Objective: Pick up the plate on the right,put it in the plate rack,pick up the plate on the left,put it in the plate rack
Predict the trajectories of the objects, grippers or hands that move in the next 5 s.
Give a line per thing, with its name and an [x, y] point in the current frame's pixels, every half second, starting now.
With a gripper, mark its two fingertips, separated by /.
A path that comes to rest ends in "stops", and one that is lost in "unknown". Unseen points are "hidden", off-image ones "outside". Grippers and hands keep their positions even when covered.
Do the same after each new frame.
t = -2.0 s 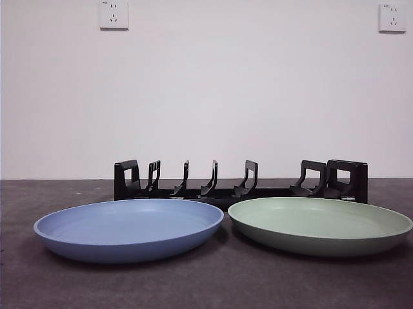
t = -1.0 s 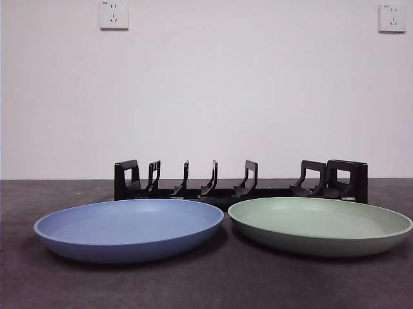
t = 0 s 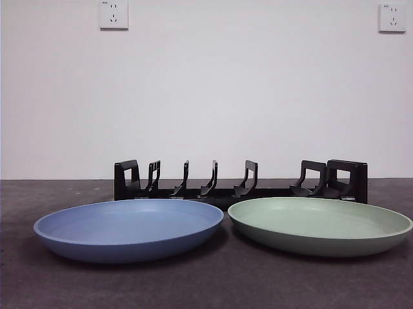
green plate: [320, 226] [320, 226] [320, 226] [320, 226] [320, 226] [320, 226] [316, 225] [314, 225] [327, 136] [315, 46] [295, 13]
right gripper: outside outside outside [372, 115]/[412, 127] [362, 177]/[412, 190] [358, 205]/[407, 216] [374, 218]/[391, 218] [376, 219]/[386, 218] [389, 129]/[398, 129] [380, 37]/[389, 41] [366, 7]/[373, 13]

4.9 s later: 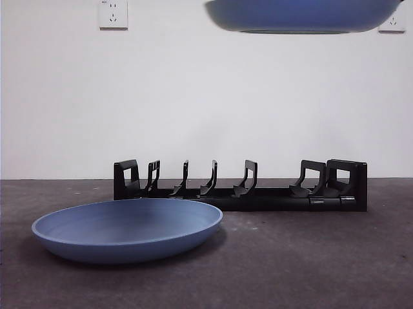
green plate: [302, 8] [249, 52] [217, 32] [223, 16] [216, 16] [206, 24] [201, 28] [186, 40] [180, 83] [171, 133] [169, 144]
left gripper: outside [87, 3]/[113, 0] [100, 40]/[127, 3] [124, 31]/[148, 0] [141, 23]/[146, 13] [149, 17]/[154, 9] outside outside [186, 62]/[188, 59] [182, 108]/[184, 104] [177, 124]/[179, 120]
right gripper: [372, 2]/[379, 8] [323, 47]/[329, 54] [293, 56]/[296, 63] [294, 44]/[297, 51] [287, 40]/[292, 48] [259, 14]/[286, 48] outside outside outside [336, 1]/[389, 31] [330, 1]/[382, 30]

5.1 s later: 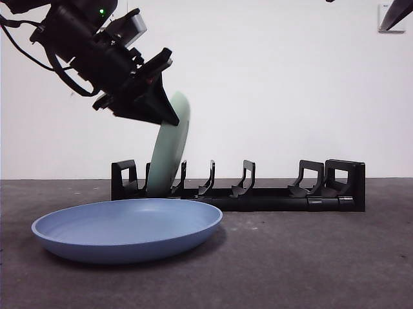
blue plate: [127, 230] [127, 230] [127, 230] [127, 230] [126, 230] [124, 233] [178, 183] [282, 72] [298, 46] [297, 38] [288, 36]
left gripper: [177, 125]/[179, 121] [155, 68]/[167, 58] outside outside outside outside outside outside [181, 45]/[211, 16] [197, 57]/[209, 39] [211, 56]/[217, 46]
right gripper: [329, 1]/[381, 30] [327, 1]/[379, 29] [265, 34]/[314, 68] [200, 161]/[252, 180] [185, 209]/[232, 222] [201, 217]/[218, 220] [260, 159]/[268, 160] [353, 52]/[364, 56] [378, 27]/[388, 32] [376, 20]/[386, 26] [358, 17]/[377, 37]

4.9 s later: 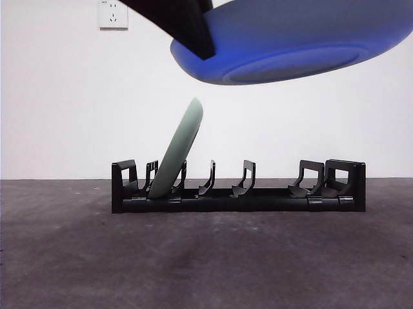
blue plate: [294, 32] [275, 44] [266, 35] [257, 53] [240, 112] [233, 141] [242, 151] stops
left gripper: [209, 57]/[214, 46] [217, 53]/[222, 44] [256, 12]/[260, 9] [269, 23]/[271, 19] [255, 91]/[257, 87] [249, 125]/[251, 121] [249, 130]/[261, 126] [220, 67]/[234, 59] outside outside outside
right gripper: [368, 16]/[382, 31] [334, 19]/[366, 52] outside outside outside outside outside outside outside outside outside

